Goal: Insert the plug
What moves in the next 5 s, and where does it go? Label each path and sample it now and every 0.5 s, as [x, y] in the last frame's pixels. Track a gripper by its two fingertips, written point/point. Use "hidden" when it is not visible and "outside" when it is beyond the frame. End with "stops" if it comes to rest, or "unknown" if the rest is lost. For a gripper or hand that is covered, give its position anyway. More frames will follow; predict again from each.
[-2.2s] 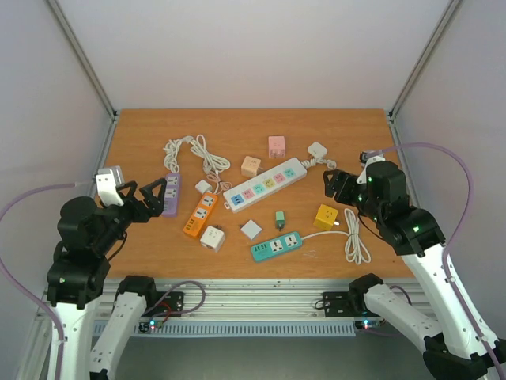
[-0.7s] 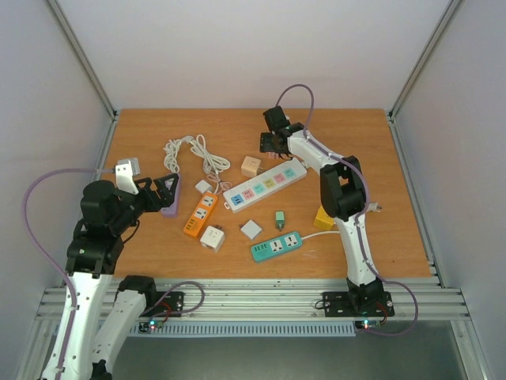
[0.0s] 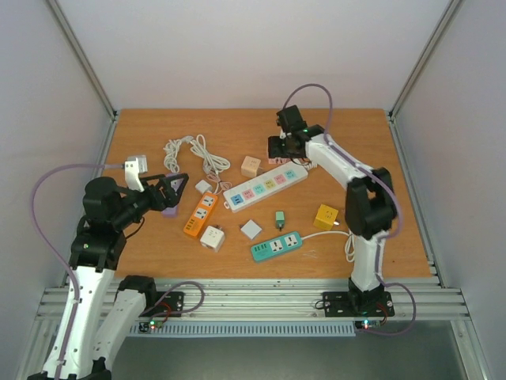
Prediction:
pink cube plug adapter: [277, 153] [264, 154] [247, 157] [240, 153] [237, 156] [240, 150] [244, 152] [247, 163] [249, 165] [275, 158] [304, 154]
robot's left gripper: [167, 175]/[189, 176] [187, 169]/[200, 169] [221, 171]/[228, 169] [235, 170]/[237, 166] [238, 167]/[238, 162] [239, 153]/[244, 154] [241, 149]/[252, 164] [241, 156]/[250, 175] [244, 161]/[252, 181] [215, 130]/[240, 156] [177, 159]/[207, 169]
robot's right gripper: [269, 150]/[284, 144] [266, 155]/[280, 149] [252, 159]/[258, 154] [247, 158]/[250, 154] [244, 163]/[247, 158] [248, 165]/[259, 155] [271, 164]/[295, 147] [242, 172]/[265, 156] [240, 173]/[256, 163] [263, 160]/[281, 149] [295, 157]/[313, 149]

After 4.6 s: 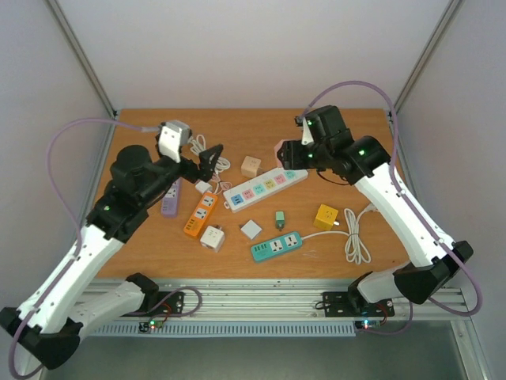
pink cube plug adapter: [286, 153] [307, 154] [312, 155] [300, 161] [294, 164] [292, 166] [292, 166] stops
robot's left gripper: [193, 131]/[223, 147] [178, 162]/[207, 171] [185, 161]/[214, 170] stops
robot's right gripper: [277, 157]/[295, 147] [302, 155]/[319, 148] [307, 155]/[320, 149] [294, 162]/[305, 154] [289, 165]/[299, 156] [287, 168]/[297, 159] [287, 168]/[297, 158] [287, 167]/[298, 157] [287, 171]/[297, 161] [285, 172]/[295, 162] [284, 173]/[295, 163]

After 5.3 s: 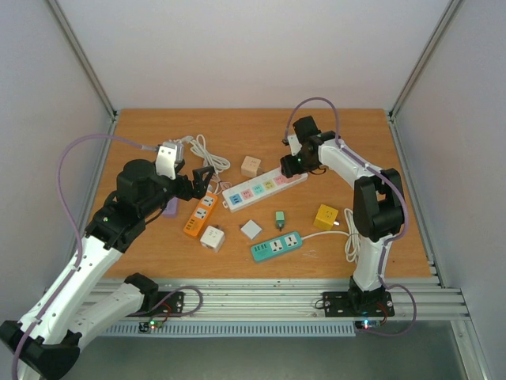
pink cube plug adapter: [291, 170] [294, 177] [294, 181] stops
robot's left gripper: [185, 160]/[213, 168] [185, 160]/[214, 168] [185, 160]/[214, 168] [186, 161]/[215, 168] [186, 165]/[215, 173] [188, 167]/[216, 175] [189, 171]/[217, 179] [193, 176]/[219, 182] [192, 179]/[218, 185] stops
robot's right gripper: [284, 174]/[296, 164] [286, 183]/[300, 175] [286, 186]/[300, 177] [285, 184]/[300, 176] [286, 190]/[306, 178] [285, 179]/[302, 168] [286, 181]/[300, 172] [286, 184]/[300, 176] [283, 181]/[305, 170] [319, 206]/[347, 204] [313, 209]/[339, 209]

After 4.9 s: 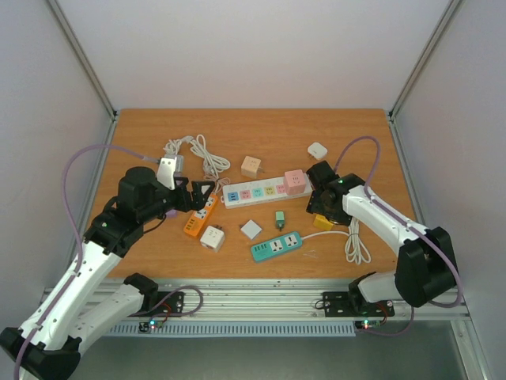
yellow cube plug adapter: [326, 217] [325, 218] [321, 215] [283, 200] [256, 186] [242, 184] [240, 185] [237, 188] [228, 192] [224, 194] [229, 193]
robot's left gripper: [189, 178]/[214, 184] [188, 179]/[214, 184] [189, 180]/[214, 184] [208, 184]/[226, 187] [220, 186]/[229, 181] [230, 185]/[231, 178] [231, 185]/[233, 178] [232, 186]/[234, 181] [215, 190]/[225, 186] stops
robot's right gripper: [314, 210]/[341, 210] [316, 213]/[337, 214] [313, 210]/[332, 211] [283, 200]/[297, 197] [261, 191]/[267, 183] [246, 187]/[249, 180] [245, 190]/[247, 183] [244, 192]/[248, 184] [242, 199]/[258, 182] [222, 213]/[241, 190] [216, 207]/[232, 189]

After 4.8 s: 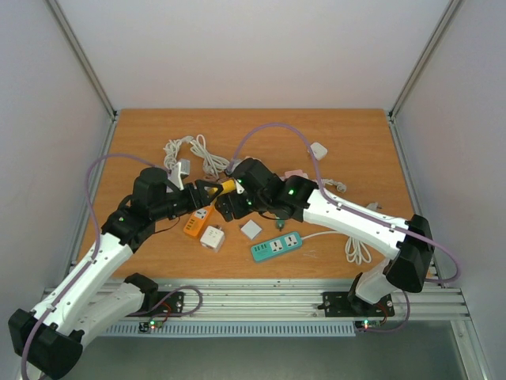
yellow cube plug adapter: [225, 194] [237, 191] [250, 188] hidden hidden hidden [270, 186] stops
robot's left gripper: [212, 193]/[223, 188] [210, 193]/[224, 186] [187, 185]/[209, 181] [174, 181]/[201, 186] [171, 183]/[199, 188] stops
robot's right gripper: [217, 210]/[235, 190] [215, 204]/[229, 189] [243, 195]/[258, 183] [263, 194]/[279, 185] [261, 190]/[276, 182] [261, 191]/[277, 183] [262, 190]/[277, 182] [261, 190]/[277, 182] [260, 192]/[276, 184] [261, 192]/[277, 184] [254, 180]/[274, 167]

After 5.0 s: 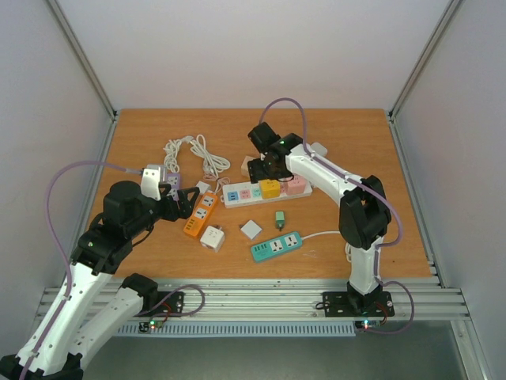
beige cube plug adapter: [251, 166] [250, 167] [250, 168] [250, 170] [249, 163] [247, 148] [243, 156] [233, 165] [221, 162] [218, 160] [217, 159]
robot's left gripper: [172, 185]/[199, 190] [173, 185]/[200, 190] [173, 185]/[201, 190] [173, 185]/[201, 190] [173, 185]/[201, 190] [173, 185]/[200, 190] [181, 184]/[205, 192] [197, 179]/[212, 192] [206, 173]/[212, 176] [214, 166]/[213, 163] [217, 163]/[214, 161]
robot's right gripper: [254, 178]/[274, 166] [243, 167]/[260, 151] [242, 170]/[256, 154] [243, 178]/[256, 161] [247, 176]/[257, 163] [244, 162]/[256, 149] [238, 173]/[250, 159] [232, 177]/[242, 164] [217, 177]/[225, 168] [214, 174]/[221, 167] [215, 173]/[221, 167]

